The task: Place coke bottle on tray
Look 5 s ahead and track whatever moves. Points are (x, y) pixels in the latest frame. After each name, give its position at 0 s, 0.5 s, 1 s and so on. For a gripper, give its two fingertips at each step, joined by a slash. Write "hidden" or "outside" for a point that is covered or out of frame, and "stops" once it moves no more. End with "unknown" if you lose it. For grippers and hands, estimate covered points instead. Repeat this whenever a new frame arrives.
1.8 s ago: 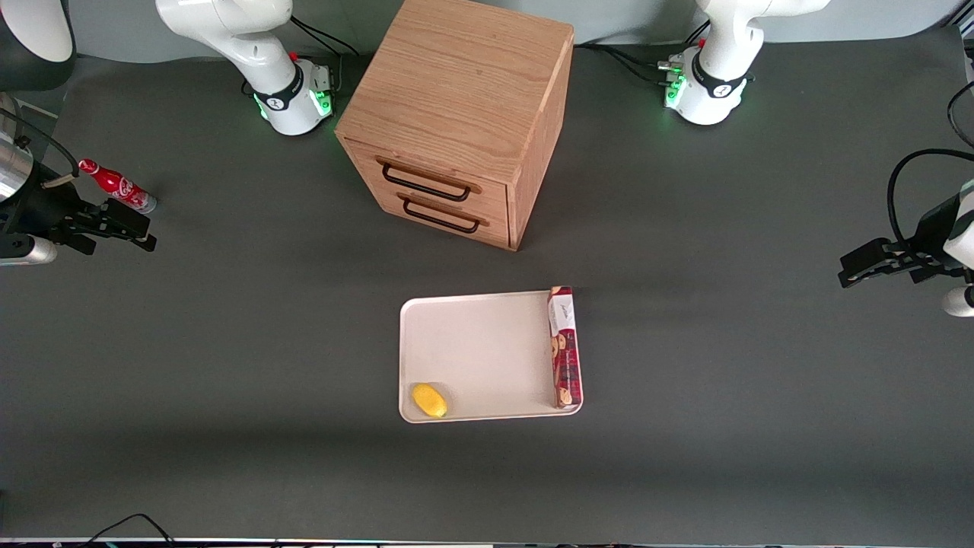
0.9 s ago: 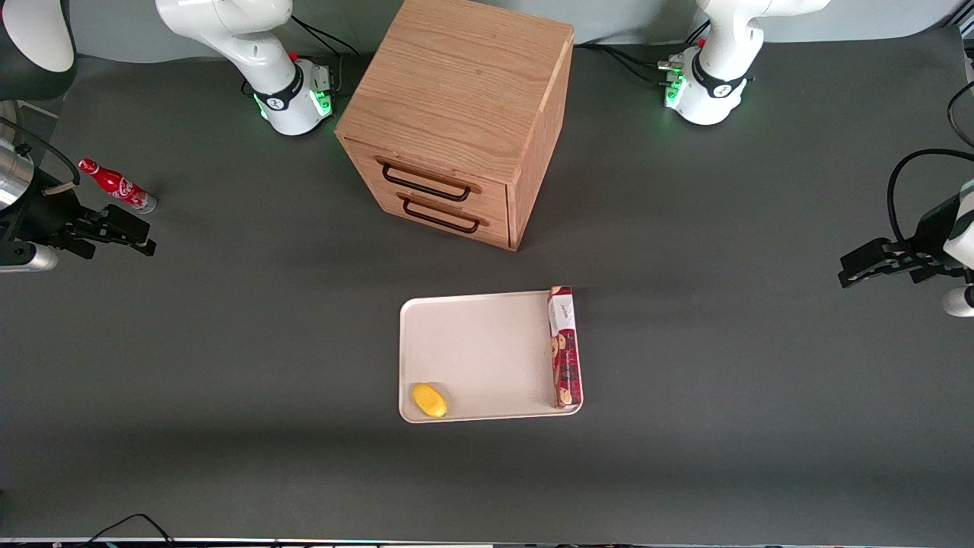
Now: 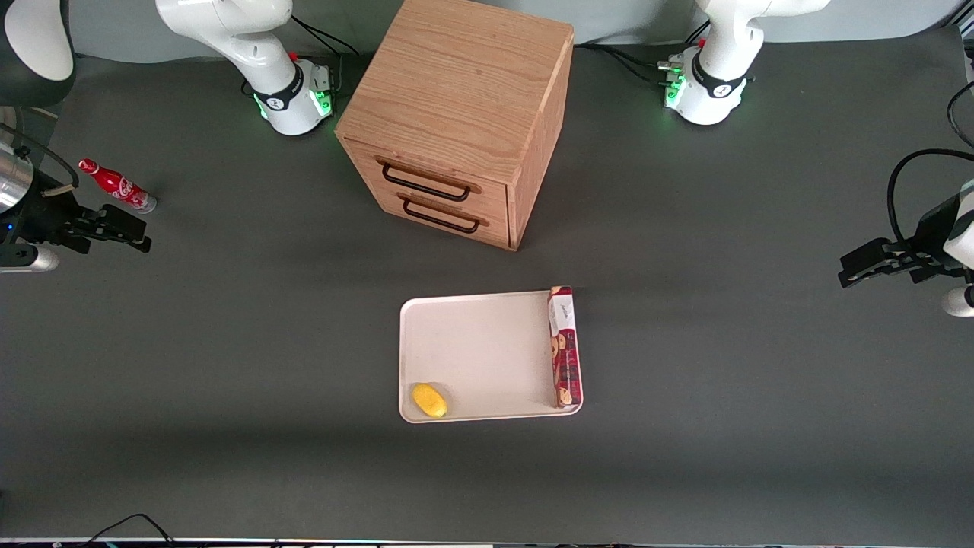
left gripper: (151, 247)/(146, 227) (124, 226)/(120, 209) (101, 204)/(97, 189) (91, 172)/(85, 157) (101, 166)/(96, 150) (109, 168)/(103, 152) (112, 169)/(106, 154) (110, 169)/(105, 154) (107, 169)/(102, 154) (108, 168)/(103, 153) (86, 146)/(78, 131)

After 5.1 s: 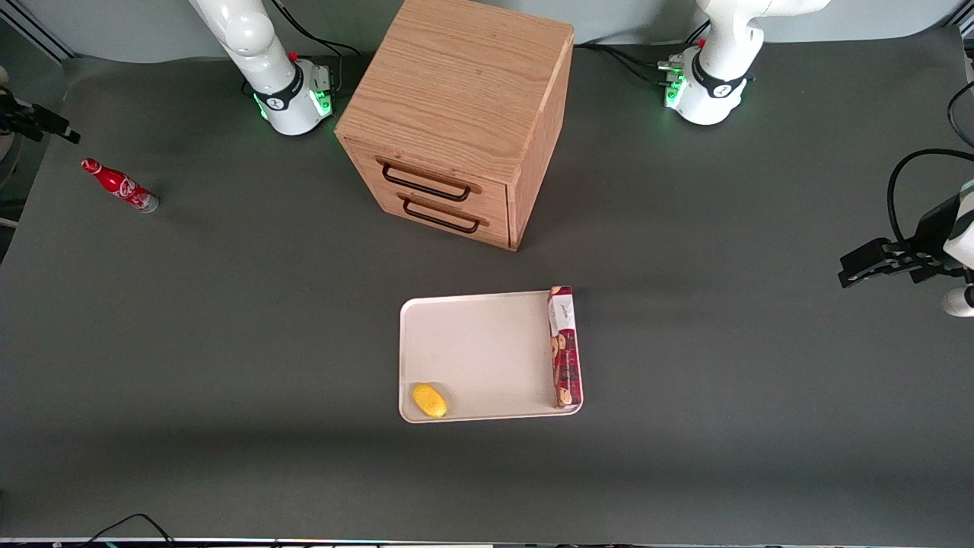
red coke bottle: (122, 187) (122, 187) (122, 187) (122, 187) (122, 187) (122, 187) (122, 187) (122, 187) (123, 187) (122, 187) (102, 182)
left gripper: (79, 140)/(70, 125) outside outside outside (63, 124)/(54, 107) (91, 152)/(83, 136) (102, 165)/(95, 149) (110, 167)/(103, 152) (113, 168)/(107, 153) (111, 169)/(105, 155) (87, 164)/(81, 152)

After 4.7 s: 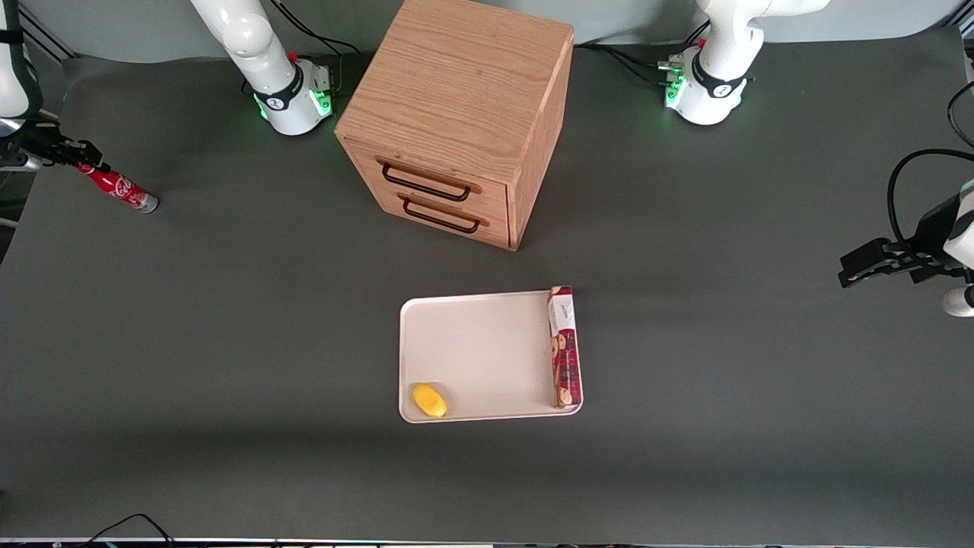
red coke bottle: (120, 187) (87, 178) (55, 168) (47, 170) (71, 186) (182, 217) (315, 253) (367, 291) (411, 321) (416, 329) (416, 334)
left gripper: (108, 169)/(102, 157) (70, 160)/(64, 148) (33, 151)/(27, 140) (26, 151)/(19, 139) (56, 162)/(48, 148) (172, 191)/(168, 174) (309, 225)/(312, 205) (361, 267)/(366, 251) (405, 305)/(414, 291) (410, 315)/(419, 302) (410, 323)/(420, 309)

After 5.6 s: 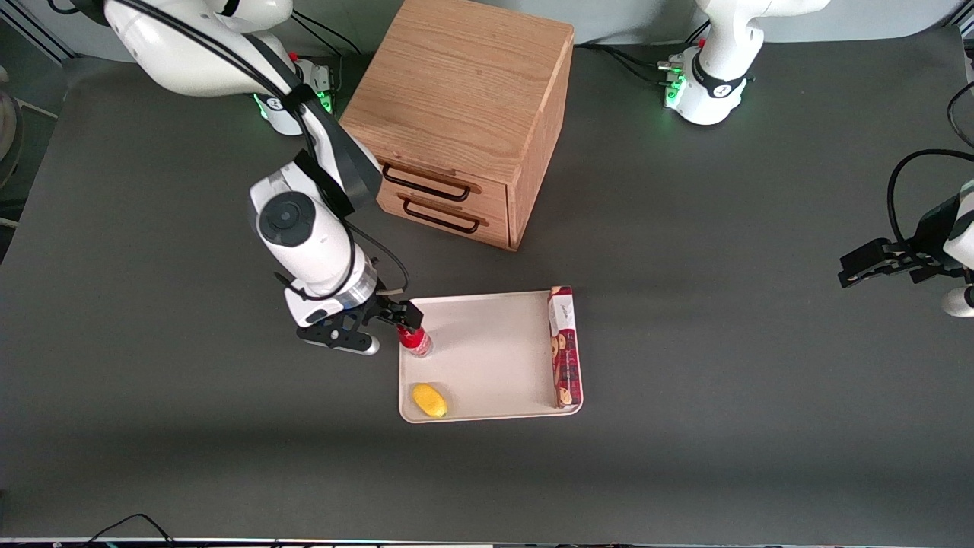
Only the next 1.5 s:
left gripper: (411, 330)/(420, 317) (247, 259)/(251, 239) (181, 236)/(180, 214) (167, 237)/(163, 218)

